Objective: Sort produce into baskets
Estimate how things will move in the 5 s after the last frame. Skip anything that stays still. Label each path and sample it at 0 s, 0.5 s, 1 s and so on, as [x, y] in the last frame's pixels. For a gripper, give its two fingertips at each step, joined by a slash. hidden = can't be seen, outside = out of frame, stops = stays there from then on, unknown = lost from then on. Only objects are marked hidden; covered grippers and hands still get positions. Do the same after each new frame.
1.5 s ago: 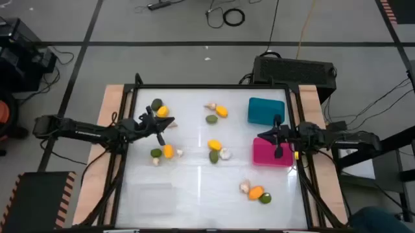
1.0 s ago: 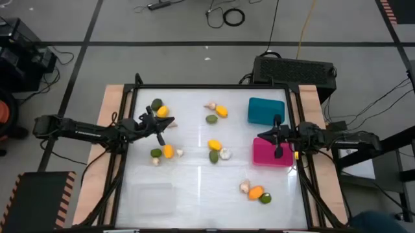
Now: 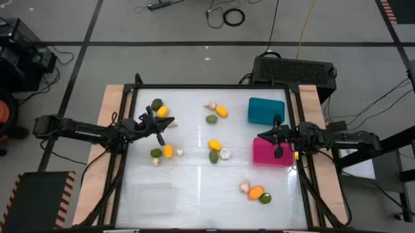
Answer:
robot's left gripper: [175, 118]/[175, 118] [175, 118]/[175, 118] [175, 118]/[175, 118] [175, 118]/[175, 118] [175, 118]/[175, 118] [177, 124]/[177, 124] [181, 127]/[181, 129] [181, 130]/[181, 137] [188, 147]/[186, 154] [193, 156]/[189, 167] [193, 154]/[189, 167]
robot's right gripper: [257, 135]/[257, 135] [257, 135]/[257, 135] [257, 135]/[257, 135] [257, 135]/[257, 135] [257, 135]/[257, 135] [259, 132]/[259, 132] [260, 129]/[260, 129] [245, 142]/[245, 142] [241, 173]/[240, 168] [252, 195]/[252, 186] [253, 204]/[252, 190]

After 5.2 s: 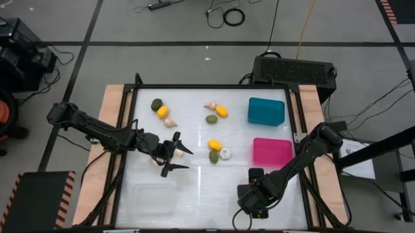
robot's left gripper: [193, 154]/[189, 167] [193, 154]/[189, 167] [192, 154]/[189, 167] [193, 153]/[189, 166] [190, 147]/[188, 160] [185, 132]/[186, 145] [185, 129]/[186, 142] [185, 131]/[186, 144] [185, 132]/[186, 144] [178, 134]/[179, 146] [178, 132]/[180, 144]
robot's right gripper: [254, 203]/[253, 188] [256, 202]/[253, 186] [256, 201]/[254, 185] [255, 200]/[254, 188] [257, 196]/[256, 186] [257, 174]/[260, 164] [264, 161]/[269, 152] [269, 154]/[278, 145] [263, 157]/[273, 147] [229, 177]/[234, 164] [212, 151]/[219, 141]

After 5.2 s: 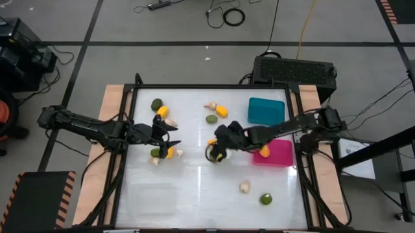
yellow mango: [222, 111] hidden hidden hidden [220, 110] [225, 108] [240, 117] [257, 131] [271, 143] [279, 151] [280, 153]
robot's left gripper: [178, 128]/[181, 140] [181, 119]/[185, 130] [183, 115]/[187, 127] [184, 112]/[186, 124] [184, 108]/[186, 121] [184, 109]/[185, 121] [183, 113]/[185, 125] [184, 124]/[185, 135] [182, 133]/[182, 145] [183, 136]/[183, 148] [181, 138]/[179, 151]
robot's right gripper: [211, 144]/[219, 134] [218, 117]/[226, 108] [222, 109]/[229, 101] [220, 115]/[227, 107] [218, 114]/[224, 107] [221, 110]/[224, 107] [239, 119]/[243, 115] [259, 140]/[263, 136] [271, 147]/[277, 143] [273, 152]/[280, 147] [273, 154]/[281, 148]

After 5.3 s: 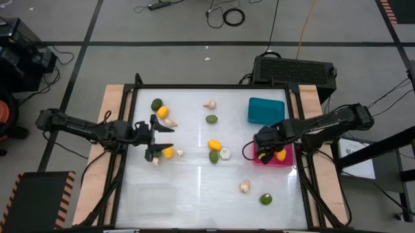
yellow mango: [168, 151] [168, 151] [168, 151] [168, 151] [168, 151] [168, 151] [167, 150] [166, 149] [180, 145] [204, 138] [228, 144]
robot's left gripper: [175, 131]/[174, 144] [167, 117]/[173, 127] [156, 110]/[165, 118] [150, 107]/[160, 112] [151, 108]/[160, 113] [151, 108]/[160, 113] [151, 108]/[160, 113] [151, 108]/[160, 113] [154, 110]/[163, 117] [172, 123]/[175, 133] [173, 128]/[175, 139]
robot's right gripper: [266, 153]/[273, 147] [218, 140]/[223, 133] [181, 145]/[186, 139] [163, 149]/[168, 142] [164, 146]/[172, 137] [163, 152]/[170, 142] [165, 155]/[171, 145] [165, 153]/[170, 147] [176, 148]/[180, 141] [209, 144]/[212, 136] [234, 149]/[237, 140]

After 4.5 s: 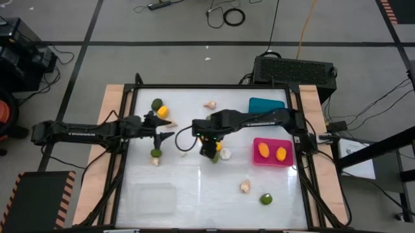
yellow mango: [204, 138] [228, 144] [252, 149] [271, 155] [270, 157] stops
robot's left gripper: [172, 123]/[175, 133] [173, 128]/[175, 139] [174, 129]/[175, 139] [174, 128]/[176, 139] [175, 128]/[176, 138] [176, 127]/[176, 138] [179, 137]/[176, 149] stops
robot's right gripper: [209, 144]/[212, 136] [234, 149]/[237, 140] [269, 146]/[276, 141] [274, 153]/[284, 148] [257, 154]/[266, 149] [232, 139]/[239, 132] [216, 139]/[222, 132] [206, 132]/[212, 125] [205, 140]/[211, 132] [209, 147]/[213, 137] [211, 149]/[216, 140]

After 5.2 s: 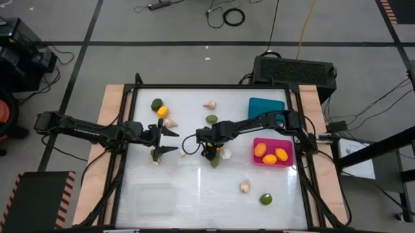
yellow mango: [215, 146] [215, 146] [217, 139] [232, 135] [258, 136] [270, 140] [272, 144] [273, 148] stops
robot's left gripper: [179, 136]/[178, 148] [179, 136]/[178, 148] [179, 136]/[178, 148] [179, 136]/[178, 148] [179, 136]/[178, 148] [179, 136]/[178, 148] [179, 136]/[178, 148] [177, 129]/[179, 139] [172, 124]/[176, 133] [156, 116]/[165, 123] [141, 105]/[152, 109]
robot's right gripper: [211, 149]/[217, 141] [211, 148]/[215, 142] [209, 144]/[212, 138] [226, 134]/[230, 127] [258, 139]/[264, 135] [266, 143]/[272, 140] [267, 151]/[274, 146] [265, 146]/[274, 142] [228, 123]/[235, 118] [192, 113]/[198, 107] [164, 114]/[168, 106]

